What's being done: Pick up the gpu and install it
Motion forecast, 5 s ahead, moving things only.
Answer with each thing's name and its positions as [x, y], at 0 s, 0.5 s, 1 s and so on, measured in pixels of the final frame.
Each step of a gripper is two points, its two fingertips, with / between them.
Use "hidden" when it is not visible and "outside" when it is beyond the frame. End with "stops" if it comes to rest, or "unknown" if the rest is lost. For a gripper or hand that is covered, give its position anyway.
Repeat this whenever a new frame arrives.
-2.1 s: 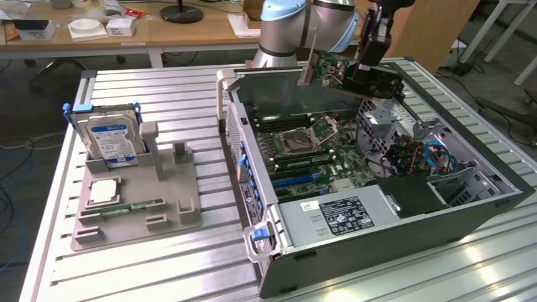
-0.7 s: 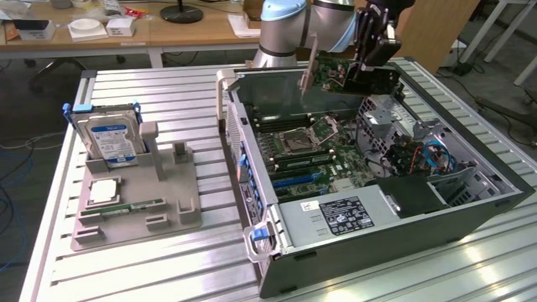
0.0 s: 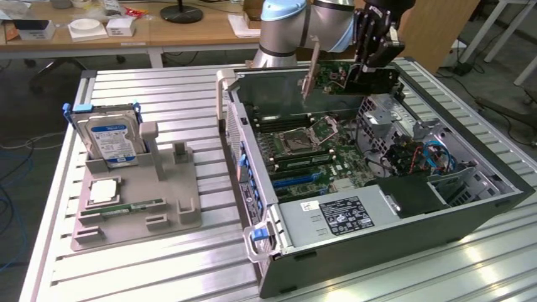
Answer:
graphics card: [351, 77] [349, 80] [348, 83] [347, 87] [345, 91] [341, 94] [337, 96] [334, 99] [331, 102] [328, 104] [324, 107]
gripper: [357, 78]/[360, 83] [355, 79]/[359, 85] [354, 82]/[358, 87] [353, 86]/[357, 91] [351, 89]/[355, 95] [348, 92]/[353, 97] [343, 94]/[347, 99] [341, 96]/[345, 102] [338, 100]/[342, 106] [335, 103]/[338, 108] [330, 105]/[334, 111]

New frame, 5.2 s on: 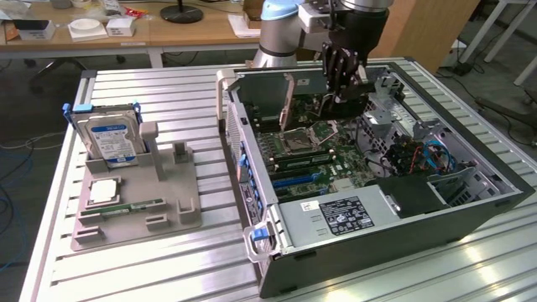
graphics card: [323, 108] [320, 111] [317, 114] [314, 115] [313, 117] [312, 121] [311, 125] [310, 129] [310, 133] [309, 137] [307, 139]
gripper: [330, 105]/[333, 111] [327, 108]/[331, 113] [323, 109]/[327, 115] [320, 110]/[324, 116] [321, 114]/[324, 120] [319, 118]/[323, 124] [318, 121]/[321, 127] [317, 125]/[321, 131] [318, 130]/[322, 136] [316, 134]/[320, 140] [314, 136]/[317, 142]

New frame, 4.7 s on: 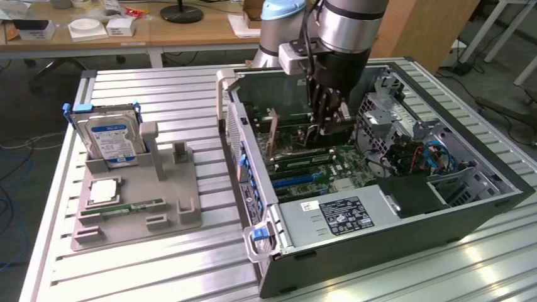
graphics card: [308, 138] [307, 140] [306, 143] [305, 147] [305, 148] [305, 150] [303, 154] [302, 156] [301, 158] stops
gripper: [315, 135]/[319, 141] [313, 137]/[317, 143] [313, 140]/[317, 147] [312, 144]/[315, 150] [312, 145]/[315, 152] [311, 147]/[314, 154] [309, 151]/[313, 157] [307, 154]/[310, 160] [306, 156]/[309, 163] [304, 158]/[307, 165] [303, 160]/[306, 166]

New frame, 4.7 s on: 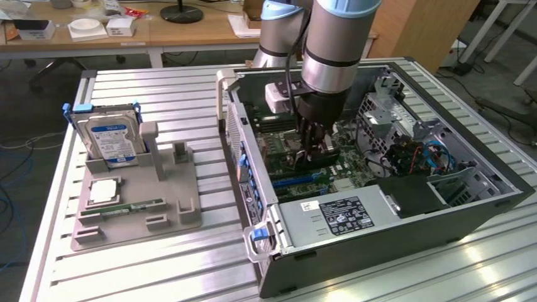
gripper: [304, 159]/[307, 165] [302, 160]/[305, 167] [302, 161]/[305, 167] [301, 162]/[304, 168] [300, 163]/[303, 169] [299, 164]/[302, 170] [298, 165]/[301, 172] stops

